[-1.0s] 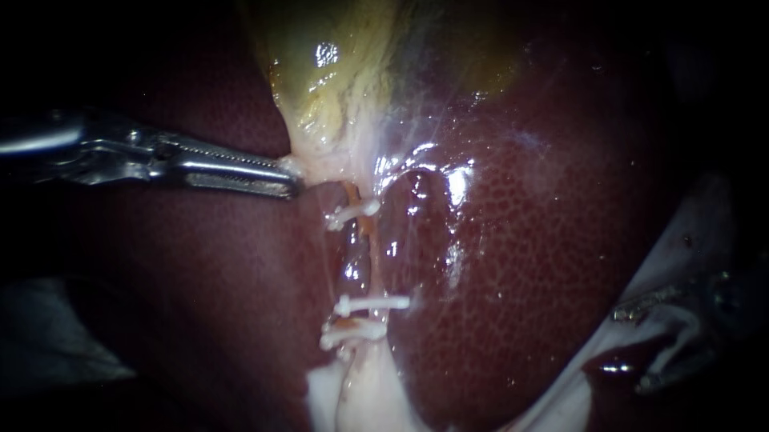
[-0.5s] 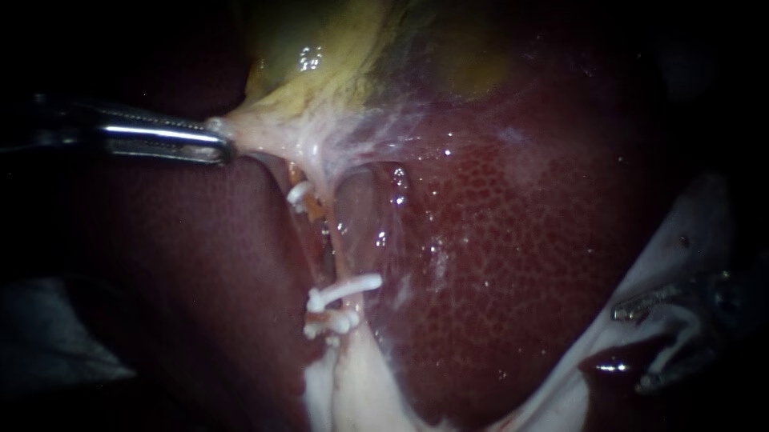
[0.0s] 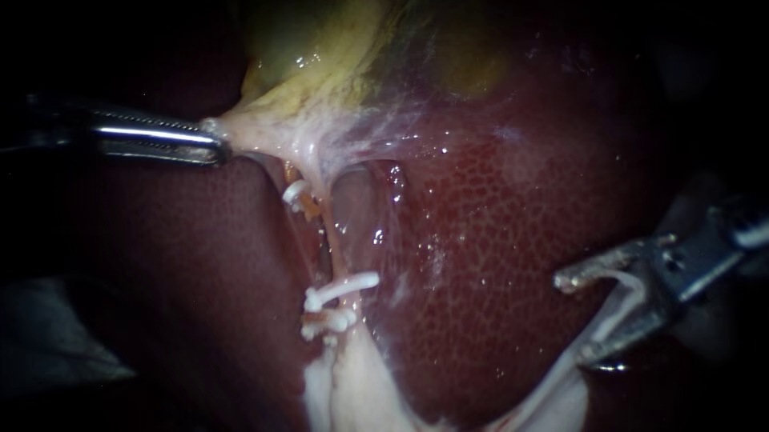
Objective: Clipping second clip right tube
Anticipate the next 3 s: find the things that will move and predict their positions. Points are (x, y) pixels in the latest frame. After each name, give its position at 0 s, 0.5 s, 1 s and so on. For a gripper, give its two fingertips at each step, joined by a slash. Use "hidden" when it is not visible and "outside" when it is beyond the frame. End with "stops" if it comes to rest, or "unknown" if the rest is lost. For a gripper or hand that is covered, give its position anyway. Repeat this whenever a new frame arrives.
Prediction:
white surgical clip: (609, 305) (458, 240) (396, 246) (360, 276) (334, 287) (324, 293) (321, 298)
right gripper: (556, 281)/(577, 360) (407, 217)/(413, 292) (359, 223)/(353, 284) (324, 260)/(319, 311) (290, 276)/(297, 321) (276, 287)/(285, 324) (274, 299)/(282, 325)

